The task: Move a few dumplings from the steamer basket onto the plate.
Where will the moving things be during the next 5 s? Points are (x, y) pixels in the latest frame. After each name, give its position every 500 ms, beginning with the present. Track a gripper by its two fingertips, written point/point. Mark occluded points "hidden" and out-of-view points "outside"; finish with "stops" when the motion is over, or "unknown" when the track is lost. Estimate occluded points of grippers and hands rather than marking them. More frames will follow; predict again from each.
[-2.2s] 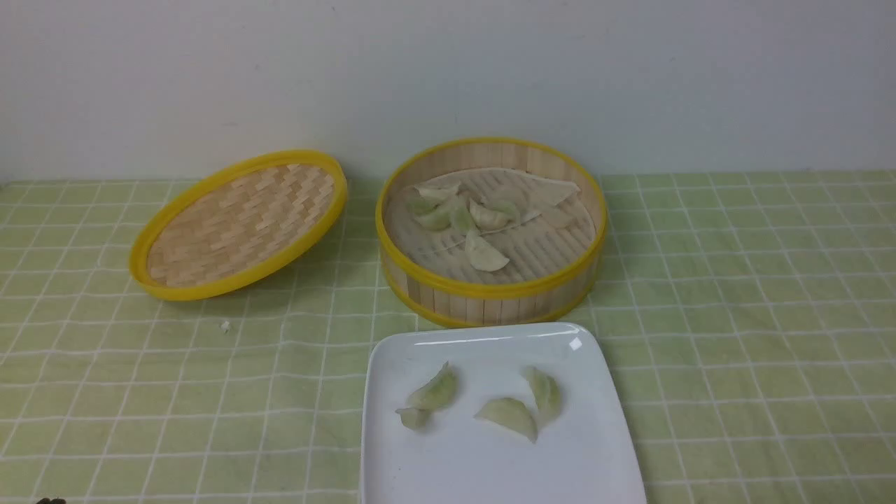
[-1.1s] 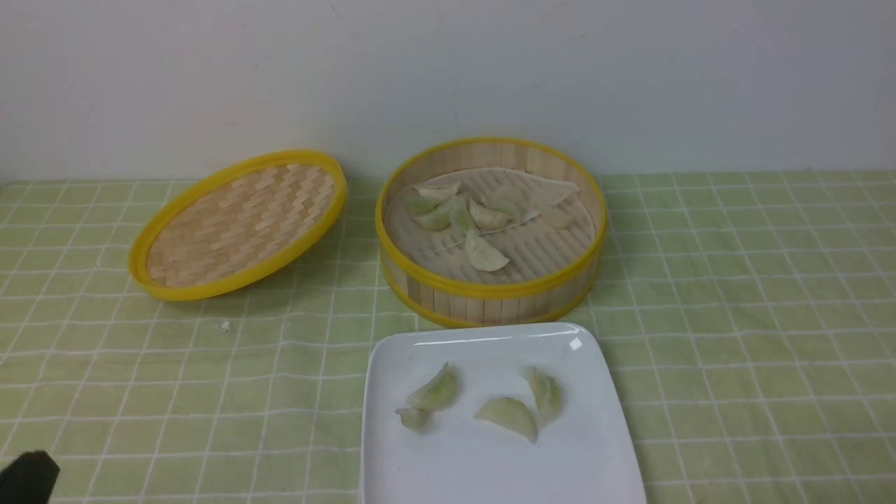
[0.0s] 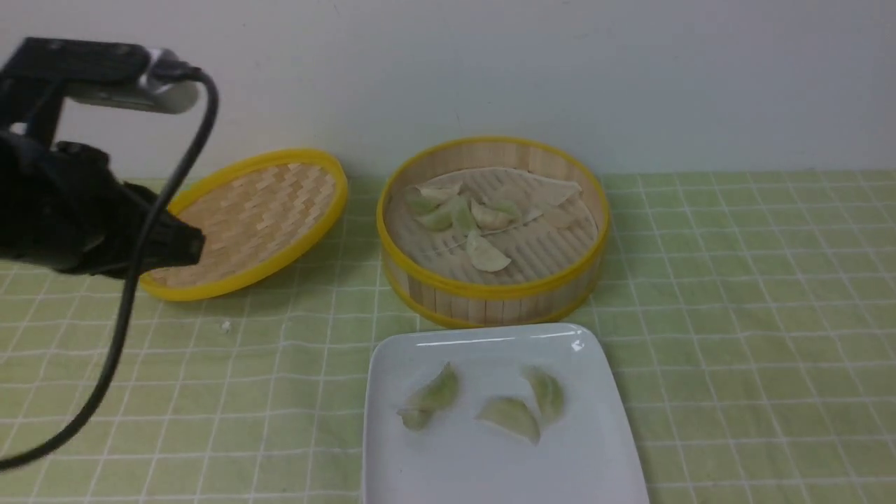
green dumpling: (438, 216) (438, 216) (438, 216) hidden hidden hidden hidden hidden (465, 420) (456, 451) (452, 463)
robot's left gripper: (199, 249)/(199, 249) (359, 192)/(359, 192) (415, 196)/(431, 211) (424, 218)/(445, 238) (438, 212)/(441, 214) (419, 162)/(422, 165) (432, 168)/(436, 171) (419, 346)/(422, 347) (459, 426)/(471, 435) (410, 363)/(419, 369) (284, 353)/(284, 353)
robot's right gripper: outside outside outside outside outside outside outside outside outside (770, 203)/(771, 203) (572, 192)/(581, 190)

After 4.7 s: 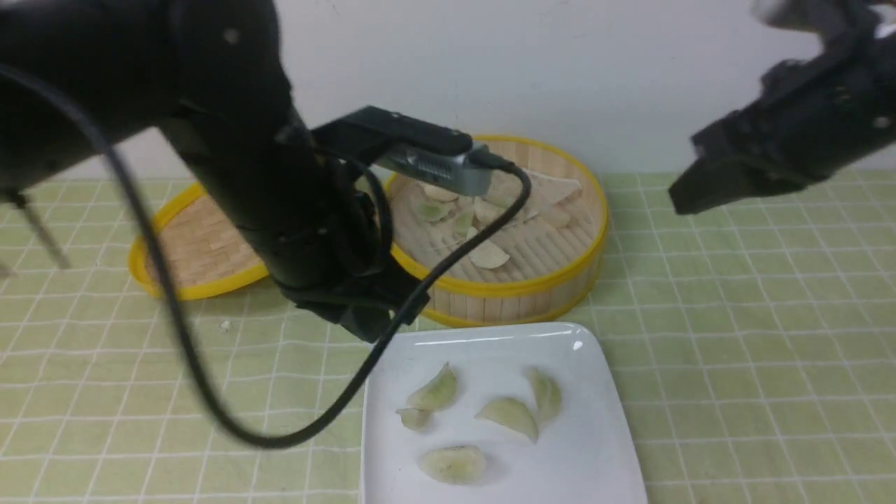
white dumpling: (484, 253) (490, 253) (496, 252) (503, 167) (541, 360) (551, 445) (543, 458) stops
robot's left gripper: (377, 331)/(377, 331) (219, 370)/(219, 370) (163, 377)/(163, 377) (151, 370)/(151, 370) (150, 370)/(150, 370) (169, 379)/(169, 379) (189, 330)/(189, 330) (201, 315)/(201, 315) (151, 357)/(151, 357) (54, 414)/(54, 414) (53, 415)/(53, 415)
robot's right gripper: (677, 201)/(677, 201) (515, 208)/(539, 201) (468, 260)/(497, 246) (482, 168)/(504, 161) (557, 407)/(582, 399) (505, 425)/(547, 409) (683, 213)/(684, 213) outside outside stops

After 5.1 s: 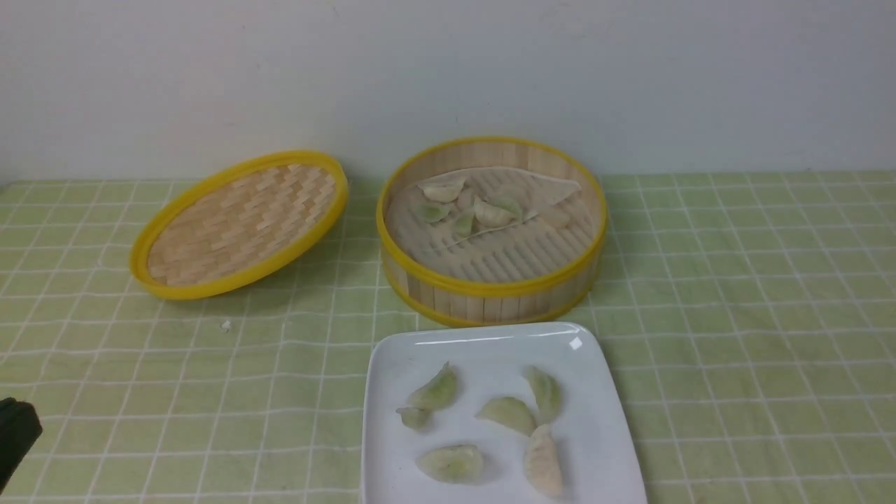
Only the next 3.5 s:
robot's left gripper: (37, 421)/(37, 421) outside stops

